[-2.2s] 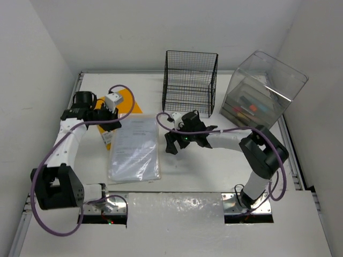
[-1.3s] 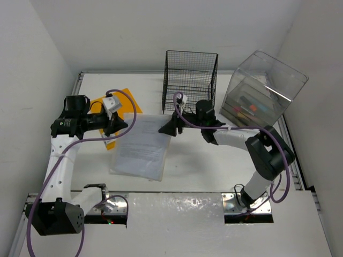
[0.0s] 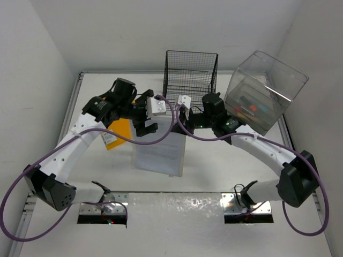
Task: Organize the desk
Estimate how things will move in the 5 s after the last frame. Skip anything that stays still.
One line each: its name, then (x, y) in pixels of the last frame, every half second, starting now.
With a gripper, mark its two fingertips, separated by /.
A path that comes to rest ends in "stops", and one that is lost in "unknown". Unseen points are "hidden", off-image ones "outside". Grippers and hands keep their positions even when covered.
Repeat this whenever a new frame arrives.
papers in clear plastic sleeve: (159, 145) (162, 142) (163, 110) (177, 80) (190, 51) (192, 46) (190, 56) (190, 64) (193, 61) (193, 65) (193, 68)
robot's left gripper: (155, 110)/(157, 132) (163, 126)/(163, 127) (162, 103)/(162, 104) (162, 63)/(163, 65) (184, 31)/(184, 32) (185, 37)/(185, 38) (185, 48)/(186, 49) (188, 56)/(189, 57) (172, 29)/(186, 43) (163, 31)/(181, 49) (101, 43)/(124, 51)
robot's right gripper: (170, 129)/(170, 129) (172, 128)/(173, 128) (187, 126)/(200, 107) (199, 128)/(215, 113) (201, 138)/(218, 123) (203, 142)/(220, 128) (202, 142)/(218, 129) (199, 143)/(215, 130) (197, 144)/(212, 130) (197, 136)/(204, 130) (182, 90)/(183, 90)

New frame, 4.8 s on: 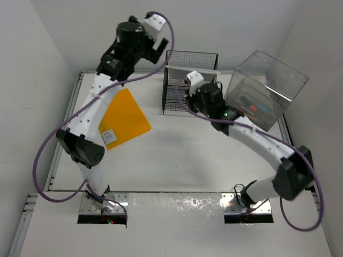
papers in clear plastic sleeve: (192, 70) (193, 65) (194, 59) (195, 55) stops
robot's left gripper: (138, 34)/(158, 48) (95, 65)/(116, 71) (88, 87)/(108, 91) (89, 90)/(108, 95) (90, 93)/(109, 98) (99, 101)/(115, 106) (100, 102)/(116, 108) (94, 111)/(110, 112) (95, 131)/(109, 126) (100, 128)/(113, 138) (106, 143)/(114, 156)
robot's right gripper: (186, 100)/(187, 100) (185, 78)/(185, 77) (193, 51)/(194, 50) (191, 49)/(192, 49) (201, 41)/(202, 41) (202, 43)/(202, 43) (197, 57)/(198, 56) (189, 68)/(191, 67) (156, 121)/(163, 115) (151, 145)/(158, 136) (153, 144)/(160, 136)

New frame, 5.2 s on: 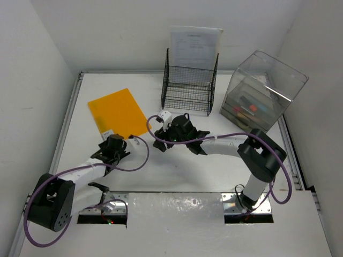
orange folder: (119, 118) (119, 118) (119, 118) (118, 116) (122, 112) (123, 109) (122, 106) (124, 105) (126, 107) stops
robot's left gripper: (106, 144)/(112, 153) (110, 140)/(114, 146) (111, 142)/(113, 145) (108, 142)/(110, 145) (110, 138)/(111, 138) (110, 135)/(110, 136) (106, 121)/(107, 122) (104, 112)/(105, 112) (104, 115)/(104, 115) stops
robot's right gripper: (153, 144)/(160, 137) (153, 144)/(161, 137) (154, 144)/(162, 136) (156, 146)/(163, 138) (157, 145)/(165, 136) (157, 129)/(166, 124) (161, 129)/(169, 118) (152, 121)/(156, 105) (142, 114)/(145, 97) (150, 118)/(153, 102) (145, 116)/(147, 100)

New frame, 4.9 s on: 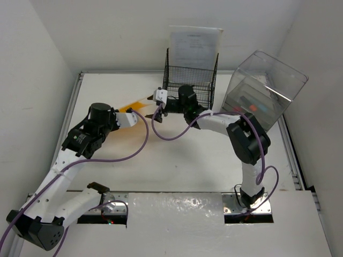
orange folder: (126, 108) (126, 108) (126, 108) (126, 108) (127, 108) (128, 109) (130, 106) (133, 104) (133, 104) (133, 102) (131, 88)
robot's left gripper: (104, 115)/(104, 116) (104, 115)/(104, 116) (104, 115)/(104, 116) (105, 114)/(105, 114) (101, 107)/(110, 128) (98, 101)/(112, 124) (68, 83)/(85, 101) (90, 104)/(101, 121) (105, 94)/(115, 110) (115, 96)/(116, 97) (109, 89)/(110, 91)
robot's right gripper: (145, 115)/(147, 99) (152, 115)/(155, 99) (147, 111)/(149, 95) (139, 113)/(139, 111) (139, 112)/(139, 111) (142, 109)/(142, 109) (150, 104)/(150, 104) (147, 99)/(147, 98) (145, 96)/(145, 96) (145, 93)/(145, 92) (144, 99)/(149, 78)

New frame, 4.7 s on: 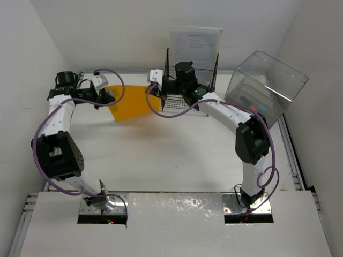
orange folder: (133, 101) (131, 82) (155, 32) (188, 40) (192, 54) (190, 68) stops
robot's left gripper: (115, 97)/(116, 99) (107, 82)/(109, 84) (129, 41)/(130, 43) (163, 43)/(164, 45) (170, 53)/(170, 55) (169, 66)/(169, 67) (170, 63)/(171, 65) (162, 44)/(172, 54) (151, 38)/(166, 49) (130, 29)/(151, 40) (109, 105)/(127, 115)
robot's right gripper: (145, 93)/(145, 89) (149, 91)/(157, 68) (194, 92)/(213, 74) (212, 105)/(232, 91) (212, 110)/(231, 96) (207, 100)/(225, 84) (193, 64)/(205, 52) (186, 57)/(190, 54) (186, 52)/(188, 51) (184, 71)/(202, 60) (209, 138)/(227, 131)

